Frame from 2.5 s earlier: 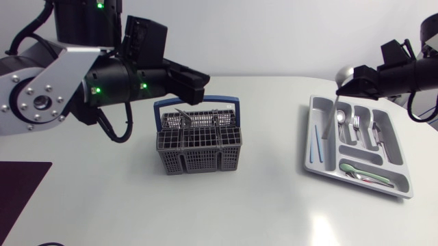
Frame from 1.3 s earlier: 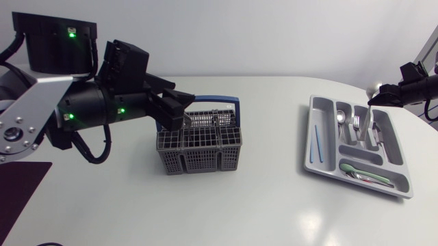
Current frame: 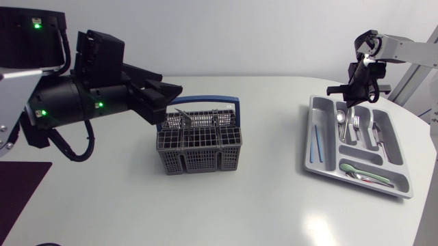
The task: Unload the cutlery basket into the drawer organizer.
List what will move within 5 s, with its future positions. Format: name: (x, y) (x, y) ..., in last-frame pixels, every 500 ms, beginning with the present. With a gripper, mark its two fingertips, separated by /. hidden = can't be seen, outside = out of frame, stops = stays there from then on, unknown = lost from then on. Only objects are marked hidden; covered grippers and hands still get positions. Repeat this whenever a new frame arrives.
metal spoon: (348, 118) (344, 123) (341, 126) (341, 126) (341, 126) (341, 126) (341, 126) hidden hidden (341, 126) hidden
robot's left gripper: (163, 83)/(190, 100) (159, 82)/(186, 99) (158, 82)/(184, 99) (157, 83)/(183, 100) (160, 101)/(182, 123) (156, 118)/(175, 141) (157, 123)/(175, 145) (159, 131)/(174, 152) (160, 133)/(174, 154) stops
robot's right gripper: (348, 108)/(348, 108) (345, 119)/(345, 119) (339, 124)/(346, 124) (338, 99)/(357, 100) (305, 96)/(324, 91) (249, 101)/(267, 87) (212, 113)/(228, 95) (190, 134)/(205, 113) (187, 130)/(199, 114) (182, 121)/(188, 113) (184, 118)/(184, 117)

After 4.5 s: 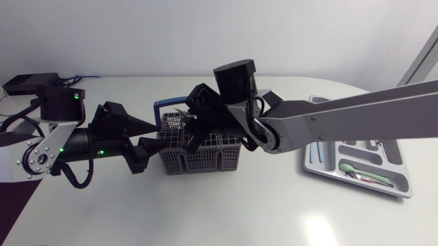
metal fork: (186, 130) (186, 128) (188, 124) (192, 116) (197, 102) (214, 97) (211, 105) (205, 98) (205, 99) (207, 100) (219, 143)
robot's left gripper: (160, 133)/(174, 154) (161, 135)/(175, 155) (163, 135)/(177, 156) (168, 140)/(181, 160) (171, 142)/(184, 163) (169, 139)/(183, 159) (183, 139)/(187, 165) (190, 144)/(190, 170) (198, 146)/(197, 167) (198, 155)/(198, 159) (195, 147)/(195, 151)
robot's right gripper: (182, 121)/(189, 112) (184, 118)/(184, 117) (186, 109)/(186, 109) (192, 100)/(192, 100) (195, 81)/(195, 81) (214, 71)/(214, 71) (211, 78)/(211, 78) (205, 65)/(205, 65) (203, 66)/(203, 66) (204, 66)/(204, 66) (205, 56)/(226, 50)

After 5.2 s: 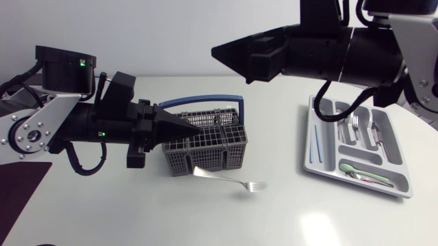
metal fork: (229, 180) (219, 174) (219, 174) (219, 174) (219, 174) (219, 174) (220, 174) (226, 175) (230, 166) (234, 118) (238, 70)
gray cutlery basket with blue handle: (203, 136) (203, 136) (203, 136) (201, 133) (199, 129) (198, 126) stops
robot's left gripper: (197, 136)/(198, 140) (200, 163)/(201, 168) (208, 186)/(210, 207) (216, 180)/(218, 202) (211, 163)/(215, 183) (227, 169)/(230, 191) (230, 170)/(234, 186) (234, 181)/(235, 184) (240, 173)/(241, 176) (240, 103)/(243, 104) (248, 62)/(252, 61)
robot's right gripper: (208, 52)/(233, 46) (211, 60)/(236, 53) (230, 97)/(252, 82) (268, 131)/(285, 112) (272, 139)/(288, 120) (278, 143)/(294, 123) (285, 144)/(301, 124) (288, 146)/(305, 126) (302, 142)/(318, 125) (300, 117)/(318, 112) (250, 91)/(271, 93)

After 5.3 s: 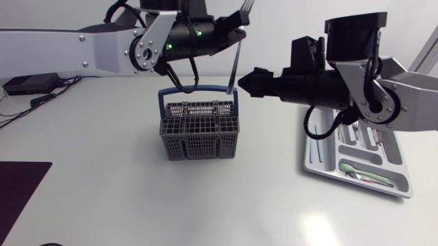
metal fork: (240, 42) (238, 53) (241, 53) (243, 54) (244, 54) (245, 54) (245, 56) (244, 59) (248, 63) (284, 69) (357, 77)
robot's left gripper: (243, 41)/(247, 39) (241, 48)/(245, 47) (246, 49)/(249, 48) (246, 49)/(249, 48) (247, 50)/(251, 48) (248, 50)/(252, 48) (247, 52)/(254, 49) (244, 56)/(258, 51) (242, 54)/(262, 49) (226, 40)/(252, 36) (199, 49)/(227, 56)
robot's right gripper: (236, 82)/(258, 86) (227, 72)/(248, 76) (225, 74)/(239, 77) (231, 75)/(234, 75) (232, 76)/(235, 76) (233, 76)/(236, 76) (234, 78)/(237, 78) (234, 80)/(237, 81) (236, 82)/(238, 83) (269, 84)/(272, 85) (345, 97)/(348, 97)

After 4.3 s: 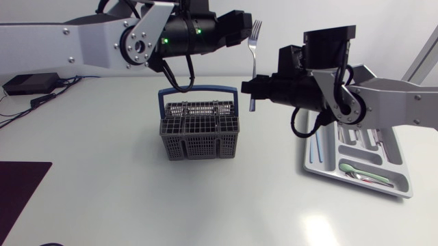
metal fork: (255, 66) (327, 74) (364, 98) (372, 119) (370, 122) (363, 127) (360, 130) stops
robot's left gripper: (236, 43)/(259, 36) (210, 40)/(238, 43) (178, 58)/(206, 68) (164, 71)/(192, 82) (158, 68)/(187, 78) (155, 70)/(185, 80) (143, 70)/(174, 81) (117, 102)/(146, 110) (123, 130)/(148, 138) (135, 138)/(159, 146) (138, 137)/(161, 145)
robot's right gripper: (247, 86)/(250, 86) (318, 89)/(320, 89) (363, 119)/(366, 119) (367, 131)/(370, 131) (363, 136)/(366, 137) (359, 138)/(362, 139) (363, 118)/(382, 122) (300, 102)/(321, 101) (262, 121)/(280, 119) (241, 126)/(259, 122) (235, 128)/(253, 124)

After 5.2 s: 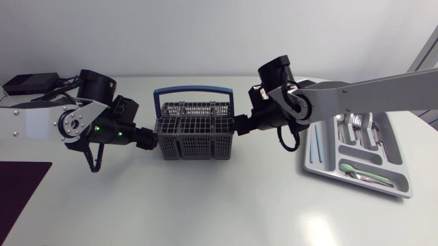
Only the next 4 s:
robot's left gripper: (138, 137)/(161, 145) (144, 138)/(167, 147) (144, 138)/(167, 148) (143, 136)/(166, 145) (119, 119)/(146, 127) (85, 98)/(119, 107) (66, 97)/(104, 105) (56, 109)/(95, 117) (50, 126)/(91, 133)
robot's right gripper: (236, 128)/(254, 123) (253, 120)/(273, 115) (247, 128)/(266, 123) (241, 133)/(260, 126) (267, 119)/(292, 112) (305, 101)/(342, 92) (326, 109)/(367, 99) (341, 118)/(385, 108) (349, 133)/(395, 126)

